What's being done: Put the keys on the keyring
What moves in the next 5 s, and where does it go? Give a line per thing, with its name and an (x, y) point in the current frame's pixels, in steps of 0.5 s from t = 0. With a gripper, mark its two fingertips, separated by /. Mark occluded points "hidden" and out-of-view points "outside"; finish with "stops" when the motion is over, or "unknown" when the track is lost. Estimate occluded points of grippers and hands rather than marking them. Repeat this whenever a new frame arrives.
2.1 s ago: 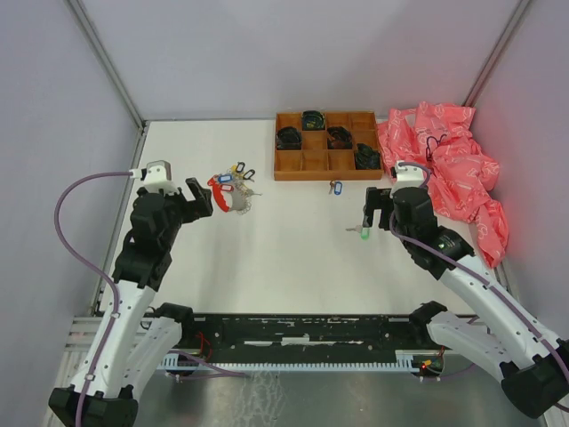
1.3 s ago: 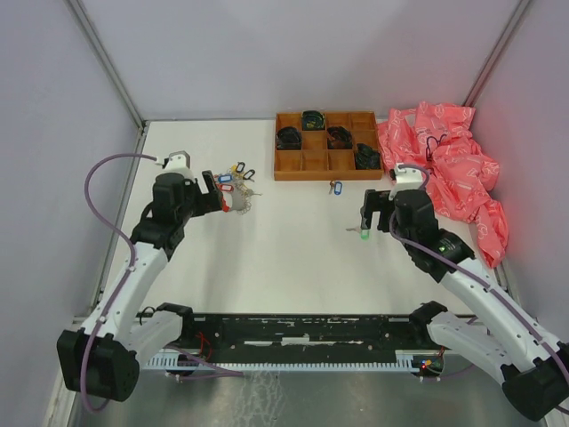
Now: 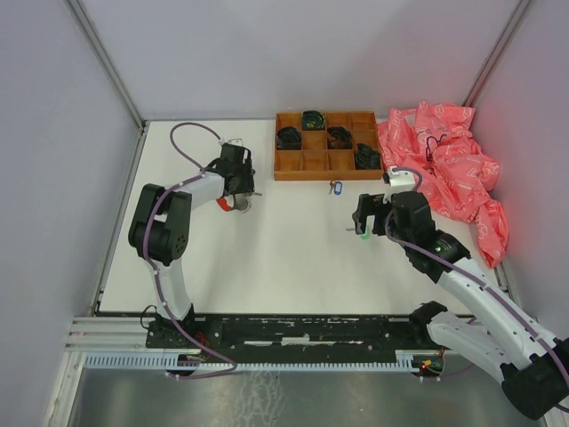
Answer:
red-handled keyring with tagged keys: (233, 189) (251, 203) (265, 237) (261, 244) (262, 243) (277, 241) (287, 241) stops
robot's left gripper: (235, 190)/(251, 188) (266, 218)/(276, 220) (264, 255)/(275, 260) (242, 245)/(263, 247) (235, 241)/(250, 240) (274, 225)/(284, 228) (262, 228)/(277, 230) (249, 247)/(263, 246) (250, 252)/(262, 251) (253, 253)/(263, 252) (257, 255)/(265, 255)
robot's right gripper: (355, 214)/(384, 210) (352, 214)/(381, 210) (345, 221)/(373, 215) (336, 228)/(362, 220) (325, 239)/(349, 228) (314, 251)/(334, 236) (299, 261)/(312, 245) (283, 259)/(287, 253) (279, 260)/(283, 255) (284, 256)/(284, 256) (279, 242)/(279, 242)

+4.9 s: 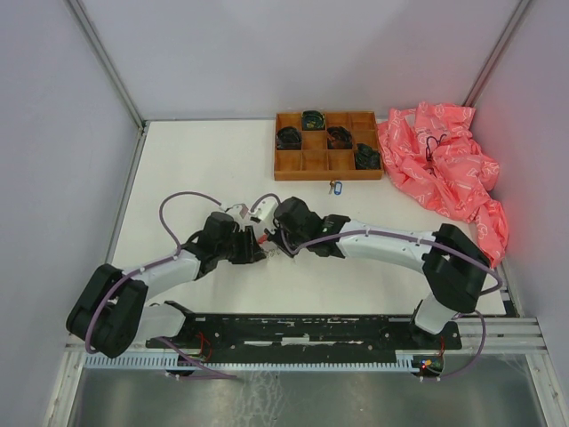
red-handled keyring with tagged keys: (286, 238) (291, 242) (293, 241) (300, 244) (308, 245) (311, 249) (300, 235) (299, 241) (299, 241) (298, 254) (294, 266)
robot's left gripper: (257, 255)/(265, 255) (251, 241)/(262, 242) (257, 237)/(270, 241) (272, 238)/(282, 244) (286, 248)/(294, 256) (276, 238)/(290, 247) (264, 242)/(281, 246) (262, 248)/(276, 247) (277, 250)/(281, 250) (277, 235)/(281, 234) (273, 228)/(281, 228)
robot's right gripper: (279, 244)/(279, 244) (284, 237)/(284, 237) (286, 240)/(286, 240) (294, 234)/(294, 234) (297, 232)/(297, 232) (298, 239)/(298, 239) (293, 215)/(293, 215) (288, 224)/(298, 218) (297, 221)/(313, 215) (296, 269)/(309, 261) (303, 237)/(316, 230)

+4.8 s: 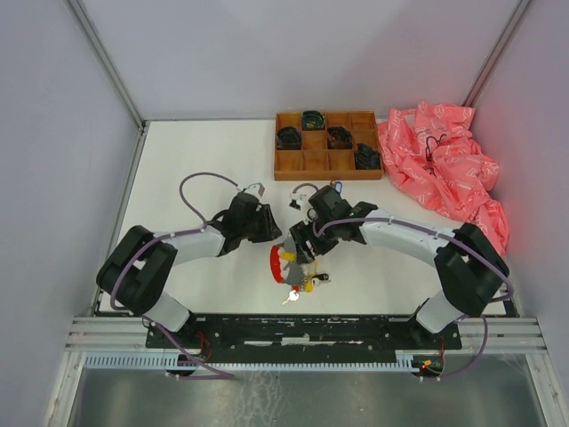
red-handled keyring with tagged keys: (294, 266) (294, 266) (295, 265) (296, 263) (297, 260) (298, 257) (300, 252) (306, 245) (303, 245) stops
robot's left gripper: (273, 233)/(280, 233) (272, 236)/(281, 236) (274, 239)/(283, 239) (274, 241)/(283, 241) (276, 233)/(287, 234) (282, 220)/(293, 225) (282, 221)/(294, 230) (290, 227)/(297, 236) (297, 235)/(297, 236) (297, 241)/(297, 241) (293, 245)/(293, 245)
robot's right gripper: (299, 261)/(313, 251) (295, 229)/(303, 226) (293, 232)/(297, 232) (292, 231)/(292, 231) (292, 221)/(292, 221) (291, 222)/(291, 222) (292, 216)/(292, 216) (293, 219)/(293, 219) (294, 224)/(294, 224) (303, 231)/(308, 227) (296, 239)/(304, 231)

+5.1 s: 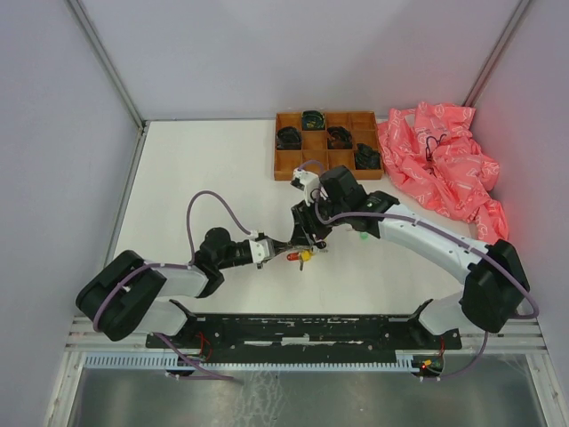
red-handled keyring with tagged keys: (300, 248) (300, 248) (300, 247) (300, 247) (300, 247) (300, 248) (300, 250) (291, 258) (294, 249) (291, 245) (290, 244)
robot's left gripper: (292, 245)/(292, 245) (293, 245)/(293, 245) (293, 246)/(293, 246) (293, 246)/(293, 246) (294, 247)/(294, 247) (294, 248)/(294, 248) (292, 249)/(292, 249) (283, 241)/(287, 252) (273, 224)/(281, 235) (271, 224)/(280, 231) (283, 225)/(287, 229)
robot's right gripper: (291, 242)/(301, 233) (285, 250)/(293, 243) (286, 247)/(290, 242) (289, 245)/(294, 241) (283, 239)/(288, 232) (283, 247)/(285, 242) (286, 245)/(286, 245) (290, 238)/(290, 238) (291, 223)/(291, 223) stops

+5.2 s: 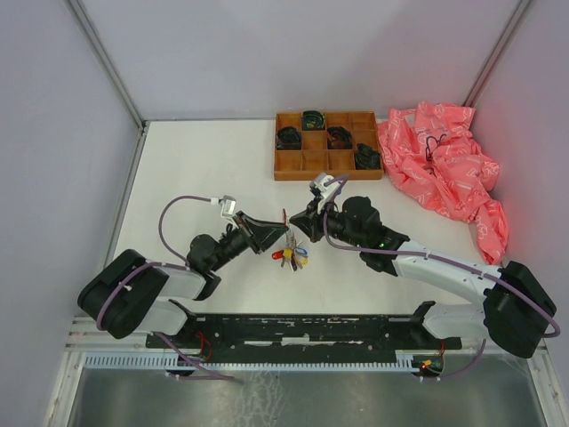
red-handled keyring with tagged keys: (290, 244) (289, 246) (287, 247) (285, 251) (284, 256) (284, 256) (284, 258) (287, 256) (290, 253) stops
robot's left gripper: (285, 224)/(287, 226) (287, 225)/(287, 225) (286, 227)/(286, 227) (283, 234)/(283, 234) (282, 239)/(282, 239) (282, 239)/(282, 239) (284, 239)/(284, 239) (284, 235)/(285, 240) (285, 224)/(287, 233) (289, 229)/(290, 236) (290, 234)/(290, 234)
robot's right gripper: (290, 219)/(290, 219) (291, 224)/(292, 223) (302, 232)/(312, 216) (295, 244)/(301, 223) (285, 242)/(287, 226) (283, 242)/(284, 231) (283, 239)/(283, 238) (291, 239)/(291, 239) stops

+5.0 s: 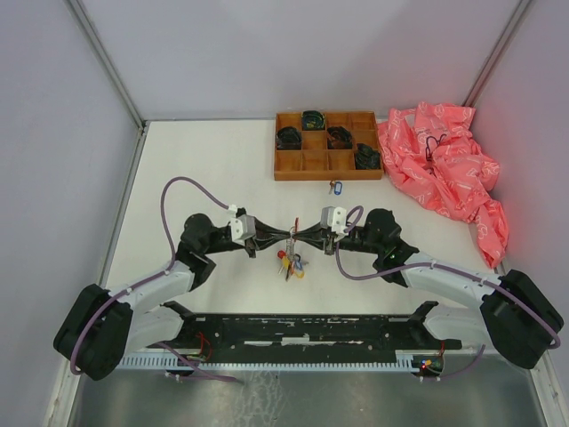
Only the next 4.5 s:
robot's right gripper: (292, 236)/(292, 236) (294, 238)/(295, 229) (291, 234)/(292, 223) (290, 236)/(290, 232) (290, 235)/(290, 235) (291, 235)/(291, 235) (290, 234)/(290, 234) (290, 235)/(290, 235) (290, 236)/(290, 236) (297, 231)/(302, 215)

